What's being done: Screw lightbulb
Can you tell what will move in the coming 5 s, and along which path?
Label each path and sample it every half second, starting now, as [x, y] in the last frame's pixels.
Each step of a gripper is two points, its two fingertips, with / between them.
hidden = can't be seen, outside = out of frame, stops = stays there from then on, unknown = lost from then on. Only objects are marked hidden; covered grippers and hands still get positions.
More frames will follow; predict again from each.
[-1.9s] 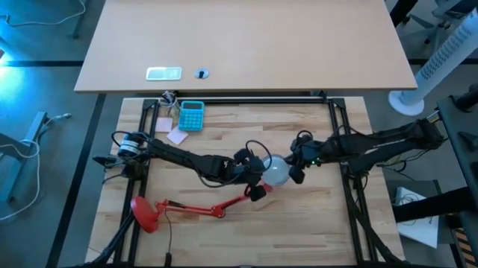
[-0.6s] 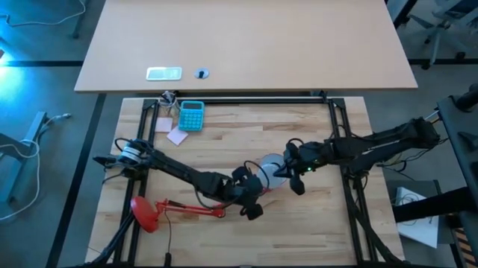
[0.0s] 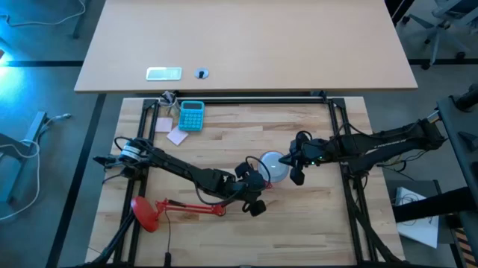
left gripper: [270, 185]/[268, 182] [268, 179]/[266, 176] [266, 174]/[264, 171] [266, 175]/[264, 171] [266, 174]/[264, 170] [264, 170]/[264, 167] [264, 169]/[263, 166] [264, 168]/[263, 165] [261, 176]/[261, 172] [259, 183]/[258, 179] [259, 188]/[258, 184]
right gripper: [279, 162]/[279, 159] [280, 163]/[279, 160] [281, 163]/[281, 160] [285, 158]/[285, 156] [285, 162]/[285, 159] [285, 165]/[285, 162] [284, 162]/[284, 159] [283, 160]/[283, 157] [279, 166]/[279, 164] [276, 173]/[275, 170] [275, 171]/[274, 169]

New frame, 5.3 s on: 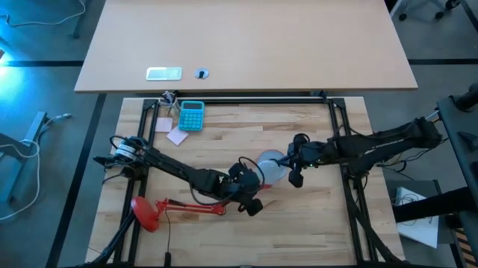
white light bulb: [268, 170] [268, 170] [269, 162] [268, 159] [265, 160] [265, 158] [265, 156] stops
left gripper: [260, 188]/[259, 185] [261, 187]/[261, 183] [261, 185]/[261, 182] [260, 186]/[259, 182] [245, 192]/[244, 188] [246, 193]/[245, 188] [247, 194]/[246, 187] [247, 196]/[247, 188] [246, 197]/[246, 189] [247, 195]/[247, 189] [251, 187]/[251, 182]
right gripper: [278, 164]/[277, 161] [272, 170]/[271, 167] [272, 165]/[271, 162] [272, 159]/[272, 156] [272, 162]/[271, 159] [269, 160]/[269, 157] [267, 158]/[266, 155] [265, 154]/[265, 151] stops

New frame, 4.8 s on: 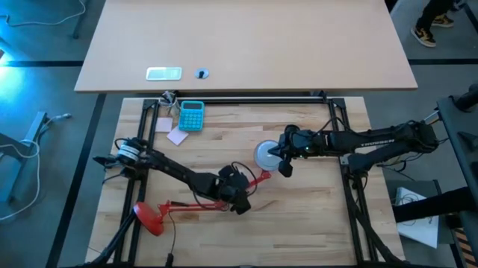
left gripper: [247, 194]/[247, 188] [256, 177]/[256, 173] [260, 170]/[259, 166] [260, 169]/[259, 165] [260, 168]/[259, 165] [262, 164]/[261, 160] [262, 163]/[261, 159] [260, 160]/[259, 156] stops
right gripper: [268, 153]/[268, 150] [268, 153]/[268, 150] [268, 153]/[268, 150] [272, 148]/[272, 145] [276, 143]/[276, 140] [280, 141]/[280, 138] [282, 146]/[282, 143] [282, 152]/[281, 149] [277, 142]/[277, 140] [277, 141]/[277, 139] [280, 146]/[280, 143]

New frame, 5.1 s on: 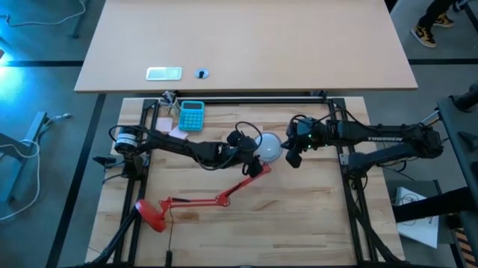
left gripper: [258, 156]/[258, 153] [257, 155]/[256, 151] [255, 153]/[254, 150] [254, 160]/[253, 157] [258, 168]/[258, 165] [259, 167]/[258, 163] [257, 160]/[256, 156] [256, 163]/[255, 159] [254, 157]/[253, 153] [252, 160]/[252, 156] [251, 150]/[250, 146]
right gripper: [281, 147]/[281, 144] [279, 147]/[279, 145] [276, 148]/[276, 146] [273, 144]/[273, 142] [270, 141]/[270, 138] [270, 142]/[270, 139] [270, 146]/[270, 143] [267, 139]/[267, 136] [266, 141]/[266, 139] [268, 131]/[268, 128] [271, 135]/[271, 132]

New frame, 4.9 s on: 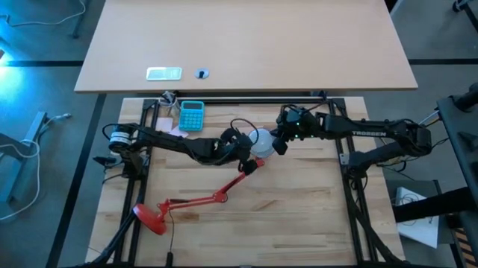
left gripper: [252, 151]/[251, 147] [249, 144]/[248, 140] [249, 144]/[249, 141] [250, 145]/[249, 141] [250, 150]/[249, 146] [250, 146]/[249, 142] [248, 148]/[247, 144] [249, 148]/[248, 144] [249, 148]/[248, 144] [249, 148]/[248, 144] [247, 142]/[246, 138]
right gripper: [270, 134]/[270, 131] [276, 137]/[276, 134] [274, 140]/[274, 137] [273, 144]/[273, 141] [269, 133]/[269, 130] [270, 139]/[270, 136] [273, 135]/[273, 132] [267, 131]/[267, 128] [267, 130]/[267, 127] [267, 129]/[267, 127] [268, 137]/[268, 134]

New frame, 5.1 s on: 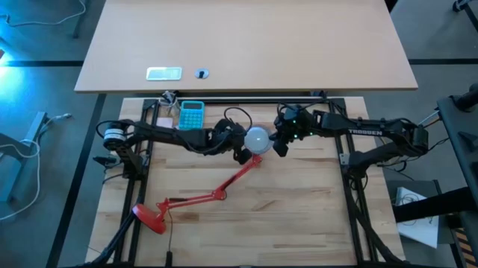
left gripper: [246, 141]/[246, 137] [243, 145]/[242, 141] [247, 148]/[246, 144] [245, 140]/[245, 137] [244, 144]/[243, 140] [242, 136]/[242, 133] [241, 146]/[240, 142] [244, 144]/[243, 141] [238, 136]/[238, 132] [245, 144]/[244, 141] [237, 135]/[236, 131]
right gripper: [269, 138]/[269, 136] [267, 124]/[267, 121] [261, 128]/[261, 125] [267, 130]/[267, 127] [267, 123]/[267, 120] [269, 135]/[269, 132] [268, 123]/[268, 121] [269, 131]/[269, 128] [270, 140]/[270, 136] [264, 125]/[264, 121] [268, 141]/[268, 138]

